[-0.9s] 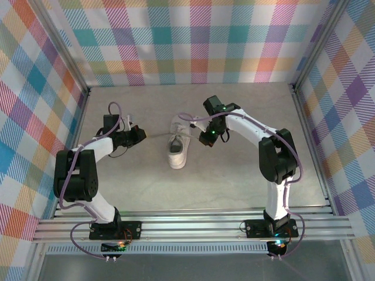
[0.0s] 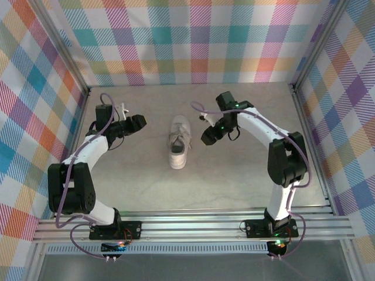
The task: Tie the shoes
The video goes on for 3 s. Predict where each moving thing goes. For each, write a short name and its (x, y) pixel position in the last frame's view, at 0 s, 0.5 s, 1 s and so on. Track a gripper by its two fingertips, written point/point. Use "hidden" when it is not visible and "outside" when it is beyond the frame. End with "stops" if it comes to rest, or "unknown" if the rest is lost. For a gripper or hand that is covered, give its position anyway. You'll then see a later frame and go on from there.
robot's left gripper: (140, 124)/(146, 121) (135, 123)/(142, 120) (106, 132)/(126, 127) (113, 146)/(132, 141) (120, 140)/(138, 138) stops
robot's right gripper: (204, 142)/(210, 135) (204, 132)/(212, 126) (235, 131)/(255, 127) (246, 141)/(266, 141) (246, 138)/(266, 138) stops

